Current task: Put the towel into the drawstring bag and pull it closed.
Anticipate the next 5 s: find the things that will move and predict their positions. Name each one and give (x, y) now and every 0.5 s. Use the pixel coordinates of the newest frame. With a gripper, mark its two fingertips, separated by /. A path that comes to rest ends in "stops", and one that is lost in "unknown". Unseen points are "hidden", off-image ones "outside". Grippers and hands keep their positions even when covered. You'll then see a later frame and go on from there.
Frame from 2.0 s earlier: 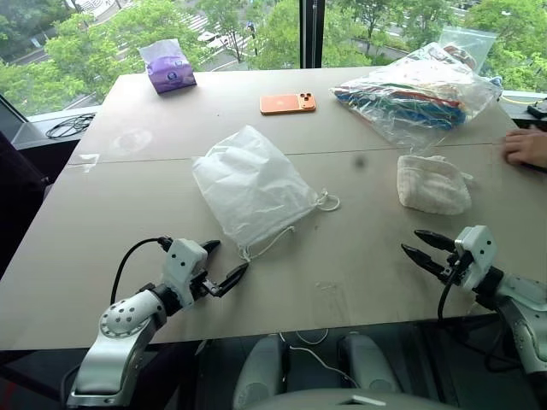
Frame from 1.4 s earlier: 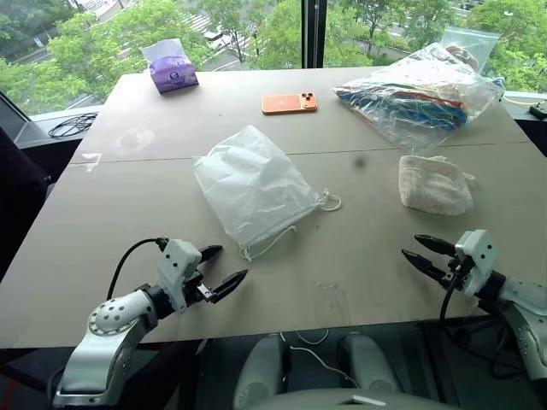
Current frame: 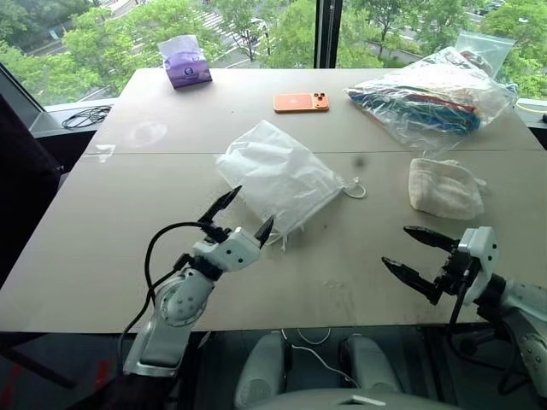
white drawstring bag: (276, 177) (276, 176) (273, 171) (272, 166) (266, 161) (261, 156) (264, 149) (261, 139) (267, 143) (248, 124) (251, 116)
beige towel: (442, 188) (442, 188) (442, 188) (439, 186) (427, 178) (414, 170) (388, 162) (323, 160) (303, 175) (306, 181) (320, 164)
left gripper: (242, 185)/(274, 215) (286, 184)/(307, 213) (289, 188)/(301, 203) (288, 192)/(291, 196) (278, 180)/(281, 183) (267, 167)/(271, 170) (268, 155)/(273, 158) (279, 140)/(283, 143) (284, 144)/(285, 148) (304, 175)/(307, 177) (315, 185)/(318, 188)
right gripper: (403, 227)/(381, 257) (411, 226)/(387, 255) (424, 220)/(397, 248) (457, 194)/(422, 216) (444, 183)/(421, 198) (430, 173)/(421, 180) (391, 178)/(387, 181) (343, 179)/(339, 182) (315, 196)/(311, 199) (316, 188)/(313, 192) (330, 166)/(327, 170)

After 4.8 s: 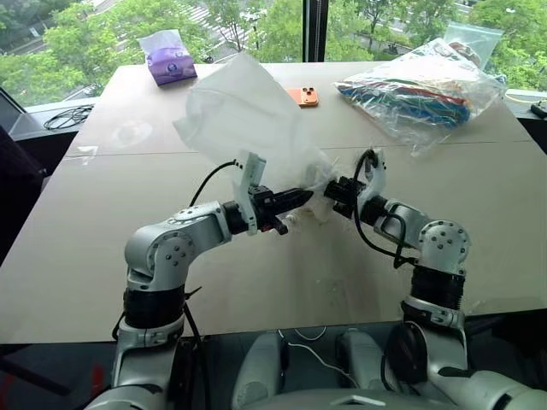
white drawstring bag: (250, 126) (252, 102) (255, 106) (258, 109) (260, 111) (264, 124) (274, 151) (275, 157) (260, 150) (261, 145) (271, 157)
beige towel: (315, 182) (329, 137) (321, 141) (313, 146) (311, 148) (323, 155) (321, 178) (316, 185) (296, 176) (290, 162) (294, 171)
left gripper: (310, 190)/(314, 193) (321, 178)/(325, 180) (320, 169)/(324, 172) (320, 161)/(322, 163) (320, 158)/(322, 160) (323, 180)/(326, 183) (319, 188)/(322, 191) (315, 175)/(318, 178) (315, 173)/(317, 175) (319, 170)/(321, 173) (305, 162)/(308, 164)
right gripper: (323, 184)/(320, 189) (340, 139)/(337, 143) (329, 149)/(326, 152) (319, 159)/(315, 162) (315, 163)/(310, 166) (332, 160)/(318, 174) (338, 179)/(311, 209) (334, 188)/(310, 213) (304, 178)/(294, 188) (299, 169)/(295, 174) (327, 175)/(314, 185)

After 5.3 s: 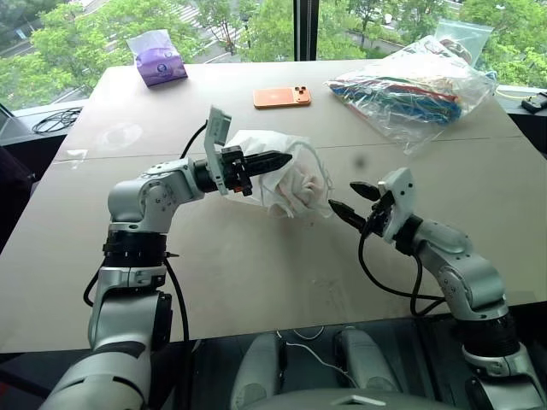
white drawstring bag: (278, 171) (277, 170) (276, 168) (275, 167) (280, 169) (280, 169) (291, 167) (301, 164) (310, 159) (317, 159) (317, 159)
beige towel: (297, 186) (296, 186) (292, 181) (283, 173) (285, 176) (285, 176) (292, 175) (300, 173) (310, 164) (318, 161) (318, 161)
left gripper: (289, 155)/(292, 157) (294, 154)/(296, 156) (301, 160)/(304, 163) (309, 170)/(311, 173) (305, 165)/(308, 167) (305, 165)/(309, 167) (307, 169)/(310, 171) (307, 170)/(311, 175) (298, 166)/(307, 183) (295, 189)/(307, 206) (277, 177)/(280, 179)
right gripper: (350, 184)/(328, 200) (332, 198)/(317, 212) (309, 192)/(302, 197) (303, 178)/(297, 184) (349, 185)/(330, 199) (344, 174)/(323, 181) (370, 167)/(358, 171) (395, 160)/(390, 162) (410, 159)/(405, 160) (407, 159)/(403, 161) (421, 160)/(417, 161)

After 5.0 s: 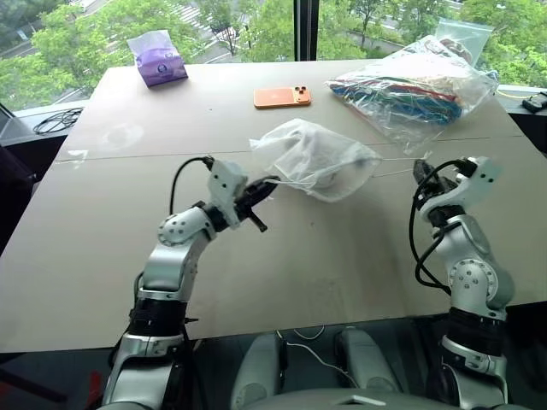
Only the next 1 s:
white drawstring bag: (317, 159) (329, 140) (336, 150)
beige towel: (318, 161) (328, 149) (337, 157)
left gripper: (277, 177)/(280, 179) (191, 145)/(196, 149) (250, 196)/(263, 210)
right gripper: (421, 160)/(417, 161) (462, 157)/(455, 163) (409, 222)/(388, 244)

